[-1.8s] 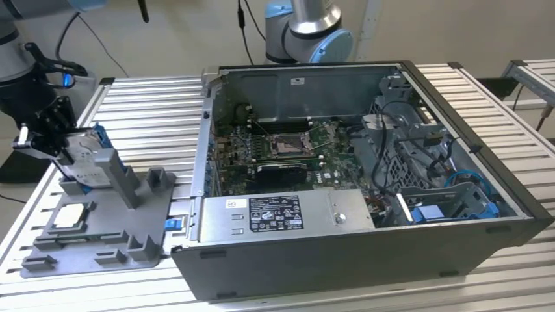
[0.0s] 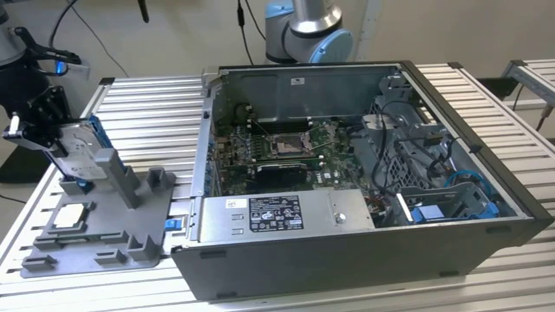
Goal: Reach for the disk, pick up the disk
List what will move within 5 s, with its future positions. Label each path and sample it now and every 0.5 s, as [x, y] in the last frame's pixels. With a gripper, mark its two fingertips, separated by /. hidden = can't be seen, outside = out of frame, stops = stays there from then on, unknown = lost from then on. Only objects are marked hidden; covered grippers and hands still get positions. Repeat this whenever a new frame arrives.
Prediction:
hard disk in blue caddy: [82, 153] [81, 150] [79, 147] [77, 145] [75, 142] [74, 140] [72, 137] [70, 133] [68, 130] [66, 127] [65, 124]
gripper: [64, 155]/[64, 155] [62, 153]/[62, 153] [61, 151]/[61, 151] [59, 148]/[59, 148] [57, 146]/[57, 146] [55, 144]/[55, 144] [53, 141]/[53, 141] [51, 138]/[51, 138] [49, 135]/[49, 135] [46, 131]/[46, 131] [43, 128]/[43, 128]

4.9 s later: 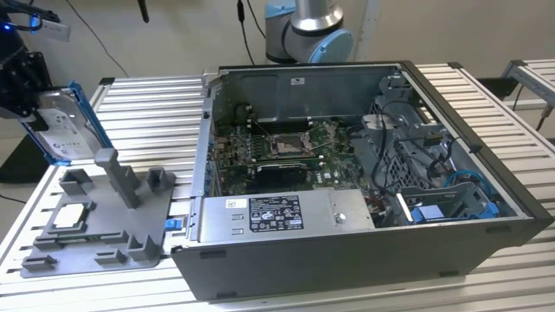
hard disk in blue caddy: [65, 125] [63, 121] [60, 118] [58, 114] [56, 111] [54, 107] [51, 103] [49, 99] [47, 96] [44, 92] [41, 88]
gripper: [44, 129]/[44, 129] [41, 125]/[41, 125] [39, 122]/[39, 122] [36, 119]/[36, 119] [34, 116]/[34, 116] [31, 112]/[31, 112] [29, 109]/[29, 109] [26, 105]/[26, 105] [23, 102]/[23, 102] [21, 98]/[21, 98] [18, 95]/[18, 95]

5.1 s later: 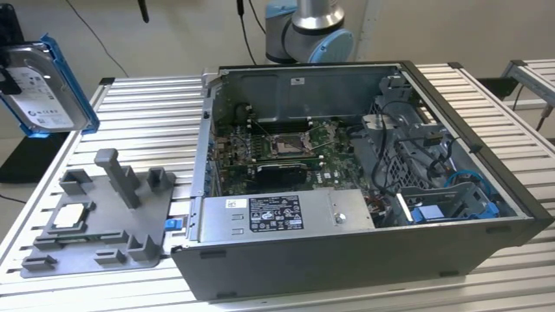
hard disk in blue caddy: [41, 88] [38, 84] [35, 80] [33, 76] [30, 72] [28, 68] [25, 63] [21, 60] [19, 55] [16, 51] [13, 46]
gripper: [18, 94]/[18, 94] [15, 90]/[15, 90] [12, 86]/[12, 86] [9, 82]/[9, 82] [6, 78]/[6, 78] [3, 75]/[3, 75] outside outside outside outside outside

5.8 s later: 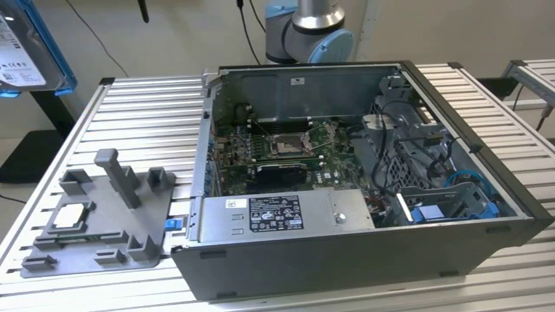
hard disk in blue caddy: [9, 39] [6, 36] [6, 35] [7, 35] [13, 34] [20, 33] [28, 33] [36, 32] [43, 32] [50, 31] [57, 31]
gripper: outside outside outside outside outside outside outside [8, 34]/[8, 34] [17, 34]/[17, 34] [25, 33]/[25, 33] [31, 33]/[31, 33]

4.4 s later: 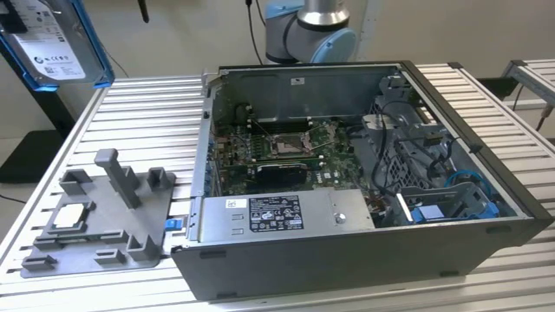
hard disk in blue caddy: [49, 31] [55, 31] [62, 31] [69, 30] [76, 30] [83, 30] [90, 30] [98, 29] [106, 29] [114, 28] [121, 28]
gripper: [23, 33]/[23, 33] [30, 33]/[30, 33] [37, 33]/[37, 33] [44, 32]/[44, 32] [52, 32]/[52, 32] [60, 32]/[60, 32] [68, 31]/[68, 31] [76, 31]/[76, 31] [84, 30]/[84, 30] [92, 30]/[92, 30] [100, 30]/[100, 30]

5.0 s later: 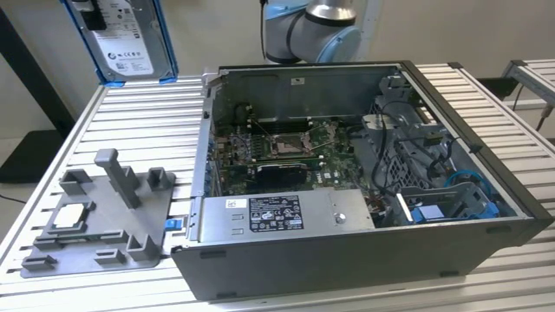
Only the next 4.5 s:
hard disk in blue caddy: [121, 28] [128, 27] [135, 27] [143, 26] [150, 26] [158, 25] [169, 25] [180, 24] [190, 23] [201, 23]
gripper: [100, 30]/[100, 30] [107, 29]/[107, 29] [115, 29]/[115, 29] [123, 29]/[123, 29] [130, 28]/[130, 28] [138, 28]/[138, 28] [149, 28]/[149, 28] [160, 27]/[160, 27] [172, 27]/[172, 27] [183, 26]/[183, 26]

